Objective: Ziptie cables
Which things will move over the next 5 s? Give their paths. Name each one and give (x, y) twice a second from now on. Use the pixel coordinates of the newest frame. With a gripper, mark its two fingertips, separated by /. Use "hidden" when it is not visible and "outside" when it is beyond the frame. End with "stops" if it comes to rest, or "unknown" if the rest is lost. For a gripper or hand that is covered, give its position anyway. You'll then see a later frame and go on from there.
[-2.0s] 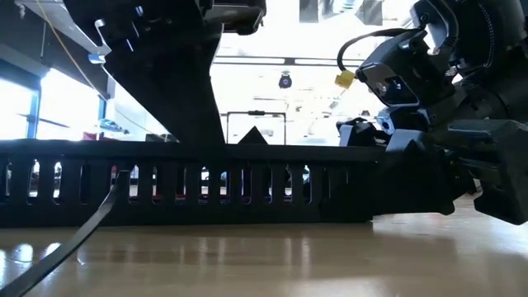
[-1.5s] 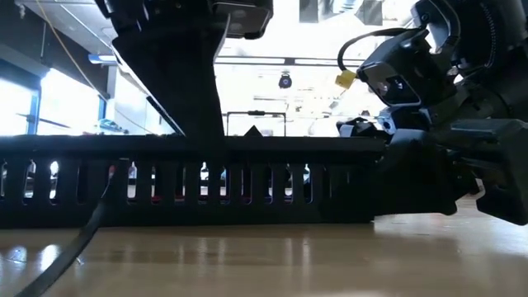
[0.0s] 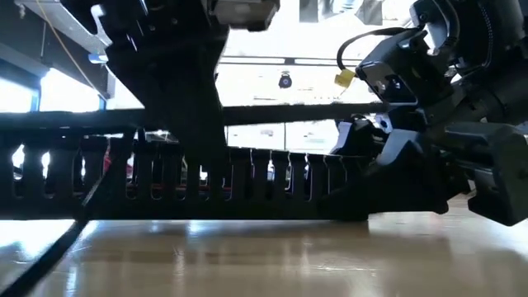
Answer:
black slotted cable duct: (175, 181) (175, 186) (175, 188) (175, 187) (176, 186) (174, 186) (168, 184) stops
long black duct cover: (188, 117) (182, 128) (180, 129) (173, 131) (164, 131) (164, 87) (169, 21) (202, 96) (184, 31) (132, 76) hidden
black zip tie: (76, 228) (61, 126) (54, 119) (87, 111) (91, 112) (84, 128) (131, 161) (315, 218) (337, 147) (355, 152) (355, 148)
robot's left gripper: (220, 168)/(226, 174) (214, 167)/(227, 177) (213, 166)/(222, 177) (201, 158)/(207, 167) (201, 132)/(202, 134) (210, 92)/(210, 92) (217, 18)/(217, 18) (287, 71)/(287, 71) (272, 17)/(272, 17) (213, 85)/(213, 85) (198, 150)/(203, 158)
robot's right gripper: (324, 219)/(305, 199) (326, 220)/(306, 201) (327, 222)/(308, 203) (325, 222)/(308, 204) (322, 219)/(306, 200) (321, 224)/(304, 193) (343, 199)/(330, 170) (367, 108)/(362, 89) (370, 86)/(368, 78) (380, 74)/(351, 83) (295, 128)/(273, 112)

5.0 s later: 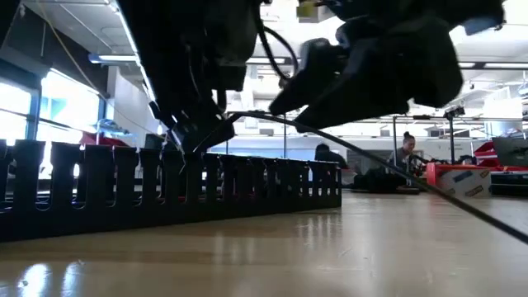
black slotted cable duct: (165, 186) (165, 186) (163, 187) (161, 187) (160, 187) (160, 187) (159, 187) (174, 187) (185, 188) stops
robot's left gripper: (198, 150)/(203, 158) (164, 79)/(177, 79) (153, 116)/(164, 110) (148, 194)/(153, 200) (148, 212)/(152, 222) (150, 217)/(151, 229) (145, 232)/(143, 243) (147, 231)/(142, 245) stops
robot's right gripper: (295, 128)/(273, 112) (253, 137)/(227, 122) (233, 170)/(204, 149) (216, 158)/(211, 154) (221, 159)/(204, 145) (228, 180)/(207, 158) (220, 176)/(218, 175) (240, 175)/(240, 175) (261, 188)/(260, 188) (253, 171)/(237, 180) (242, 169)/(223, 164)

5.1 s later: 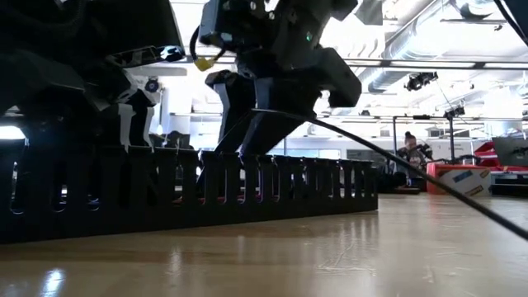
black slotted cable duct: (183, 189) (184, 189) (184, 189) (183, 189) (190, 189) (191, 189) (185, 188) (182, 188) (181, 188) (176, 187) (169, 187)
black zip tie: (358, 139) (358, 138) (358, 138) (359, 135) (360, 123) (360, 121) (360, 127) (360, 127) (360, 128) (359, 130) (363, 133)
robot's left gripper: (148, 233)/(140, 248) (148, 234)/(140, 248) (147, 234)/(139, 248) (149, 232)/(140, 247) (148, 235)/(138, 250) (149, 234)/(139, 249) (149, 235)/(139, 250) (151, 233)/(141, 248) (152, 232)/(142, 248) (153, 231)/(143, 247) (172, 133)/(168, 135)
robot's right gripper: (240, 166)/(222, 160) (244, 113)/(227, 110) (247, 158)/(231, 148) (235, 159)/(227, 153) (233, 158)/(229, 152) (258, 154)/(240, 147) (238, 164)/(229, 158) (233, 176)/(226, 172) (232, 177)/(225, 172) (231, 177)/(225, 173) (236, 182)/(231, 176)

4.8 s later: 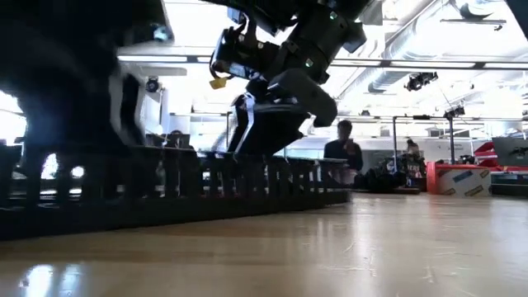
black slotted cable duct: (171, 186) (165, 188) (161, 189) (169, 186) (185, 186) stops
black zip tie: (359, 130) (368, 138) (375, 142) (374, 139) (380, 152) stops
robot's left gripper: (158, 186)/(151, 194) (181, 76)/(180, 70) (187, 90)/(191, 78) (151, 166)/(152, 167) (157, 107)/(161, 103) (50, 135)/(66, 135) (38, 209)/(56, 207) (40, 211)/(41, 211) (112, 150)/(112, 150) (64, 203)/(74, 205) (73, 207)/(74, 207)
robot's right gripper: (230, 177)/(225, 172) (239, 170)/(234, 162) (250, 139)/(239, 135) (292, 178)/(275, 175) (317, 109)/(298, 115) (371, 51)/(351, 61) (397, 52)/(374, 63) (395, 51)/(372, 62) (313, 77)/(303, 82) (278, 111)/(262, 114) (282, 112)/(263, 116)

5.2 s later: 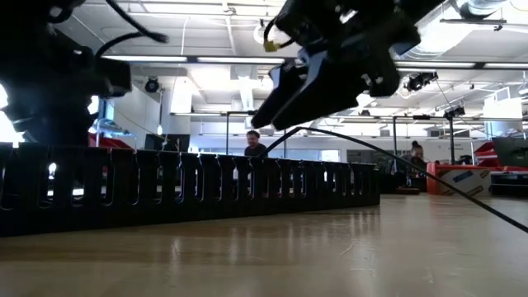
long black duct cover: hidden hidden hidden hidden hidden hidden (103, 152) (106, 166) (111, 177) hidden hidden
black zip tie: (380, 149) (380, 149) (371, 144) (377, 143) (383, 142) (389, 140) stops
robot's left gripper: (89, 188)/(89, 188) (112, 173)/(112, 173) (129, 145)/(130, 145) (127, 157)/(127, 160) (127, 199)/(129, 211) (110, 195)/(109, 195) (131, 145)/(131, 145) (166, 190)/(166, 190) (158, 199)/(167, 190) (162, 170)/(170, 163) (147, 177)/(154, 174)
robot's right gripper: (273, 123)/(255, 122) (235, 159)/(224, 153) (210, 211)/(207, 209) (225, 157)/(225, 157) (236, 159)/(236, 159) (239, 135)/(239, 135) (275, 40)/(275, 40) (326, 26)/(326, 26) (367, 109)/(367, 109) (366, 118)/(366, 118) (357, 112)/(357, 112)

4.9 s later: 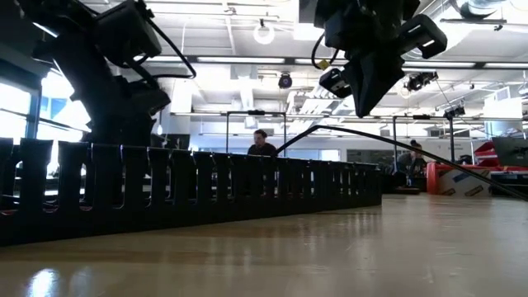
robot's left gripper: (147, 177)/(155, 174) (173, 147)/(180, 142) (180, 192)/(184, 192) (242, 156)/(244, 156) (211, 103)/(213, 102) (182, 115)/(184, 114) (166, 95)/(168, 92) (156, 61)/(157, 58) (147, 49)/(148, 45) stops
robot's right gripper: (362, 114)/(362, 114) (317, 108)/(317, 108) (347, 126)/(347, 126) (337, 97)/(335, 98) (279, 134)/(262, 131) (255, 202)/(228, 194) (242, 215)/(234, 214) (211, 175)/(197, 175) (194, 190)/(180, 182) (194, 214)/(182, 208) (186, 196)/(180, 192)

